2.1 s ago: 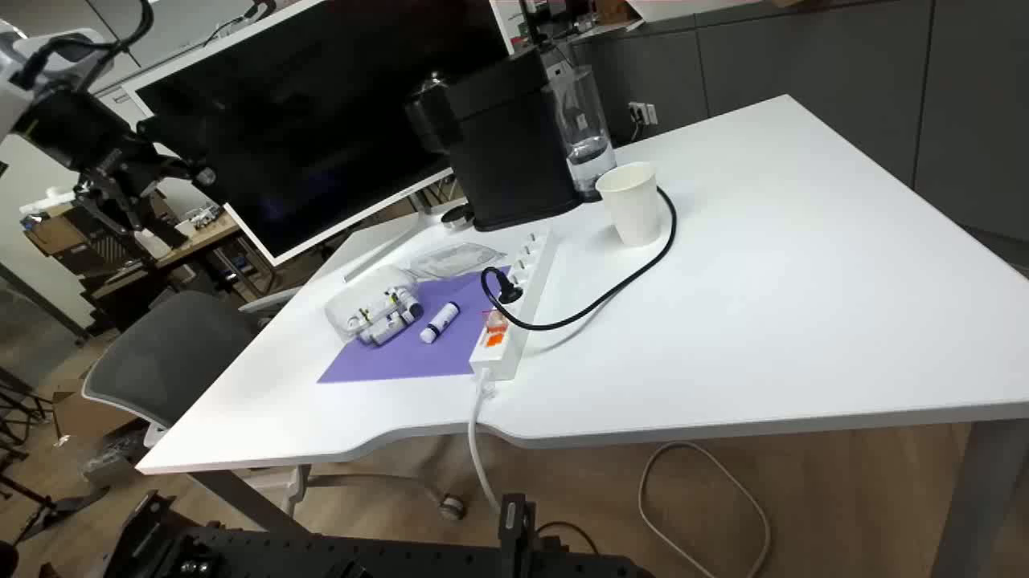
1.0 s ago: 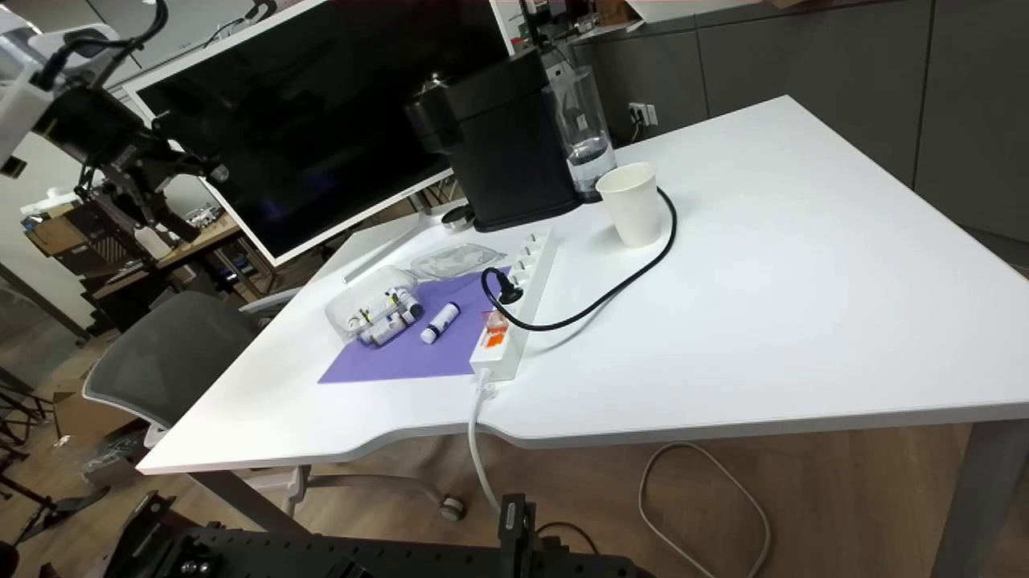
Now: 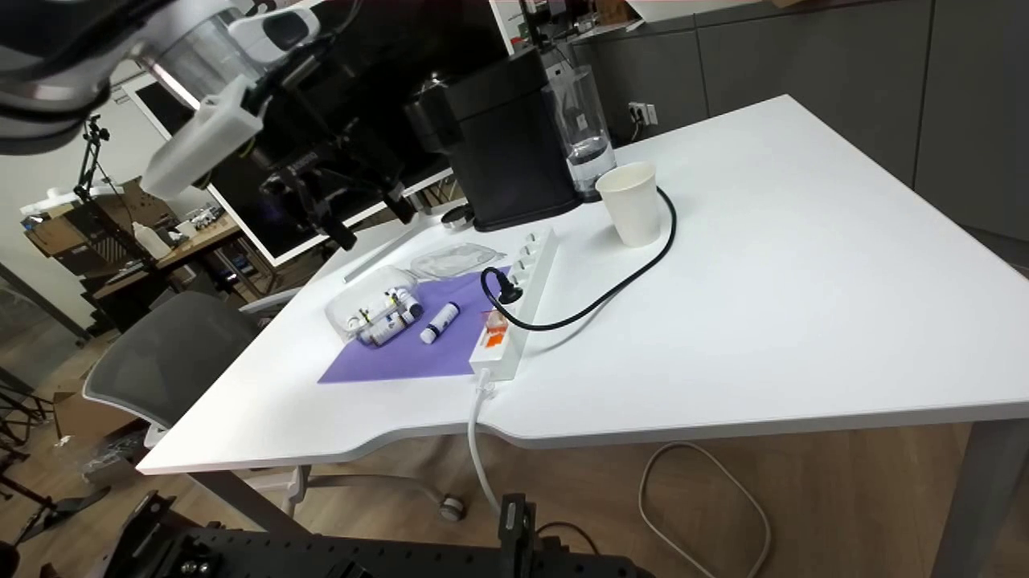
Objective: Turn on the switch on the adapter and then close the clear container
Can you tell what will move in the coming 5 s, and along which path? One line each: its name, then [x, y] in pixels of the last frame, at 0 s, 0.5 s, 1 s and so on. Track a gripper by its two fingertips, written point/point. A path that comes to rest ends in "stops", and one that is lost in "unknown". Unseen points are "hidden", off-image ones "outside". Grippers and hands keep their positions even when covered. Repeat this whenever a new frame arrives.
gripper: [411, 217]/[357, 243] [456, 268]/[398, 285] [463, 272]/[405, 290] [481, 295]/[438, 308] [476, 323]/[462, 326] [471, 332]/[470, 332] [482, 338]/[481, 338] [499, 335]/[498, 335] stops

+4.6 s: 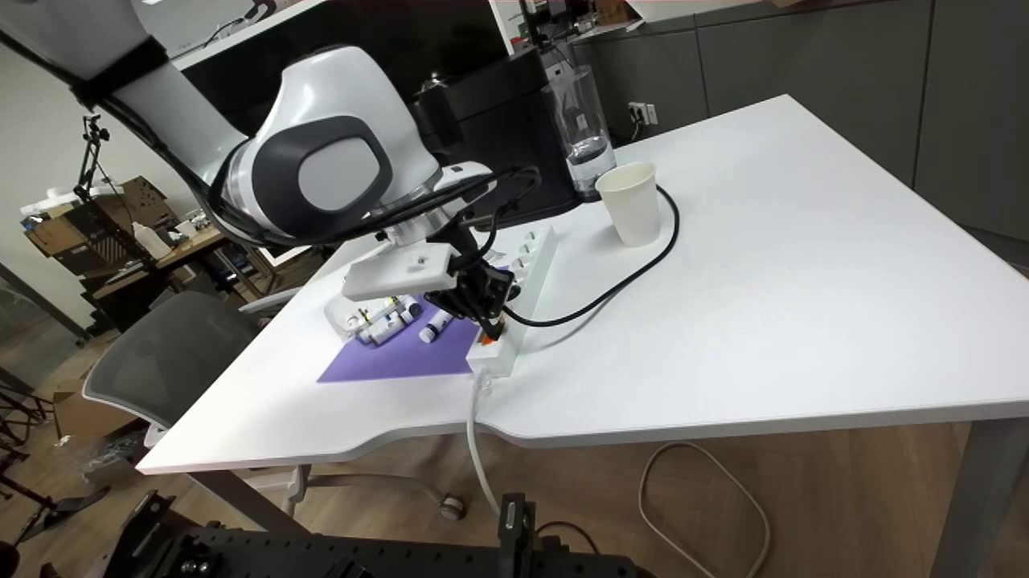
gripper: [500, 334]/[499, 334] [499, 336]/[498, 336] [466, 306]/[465, 306] [463, 232]/[447, 236] [465, 217]/[432, 209] [455, 254]/[422, 236] [455, 254]/[422, 235] [461, 265]/[429, 245] [462, 290]/[433, 266] [455, 283]/[425, 256] [459, 281]/[428, 252]

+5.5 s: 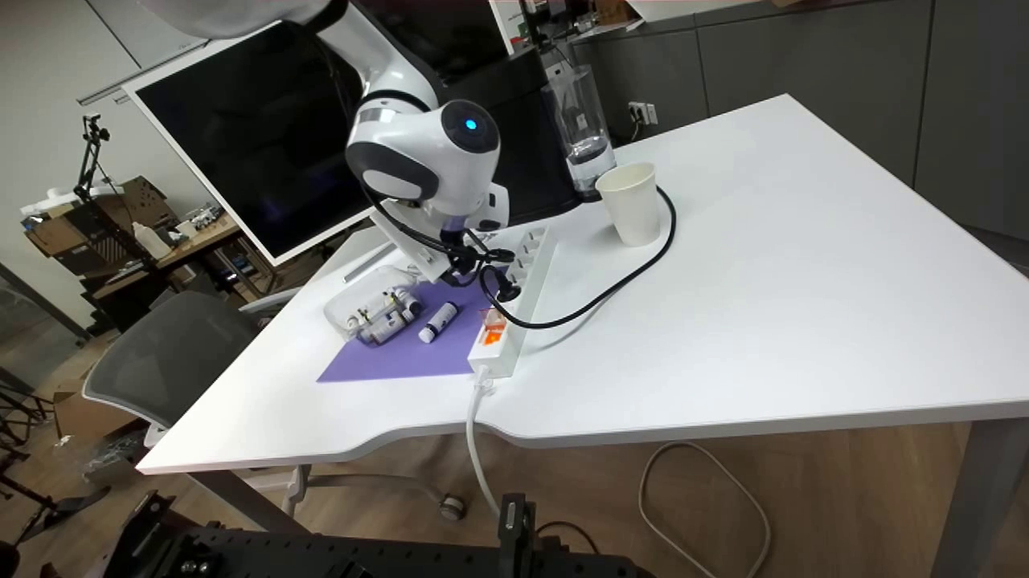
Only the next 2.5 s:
clear plastic lid: [445, 262] [431, 258] [416, 250] [405, 246] [380, 255] [369, 280]
gripper: [454, 272]/[423, 239] [446, 258]/[411, 226] [427, 233]/[387, 204] [410, 226]/[366, 198] [388, 236]/[340, 213] [370, 247]/[316, 229]

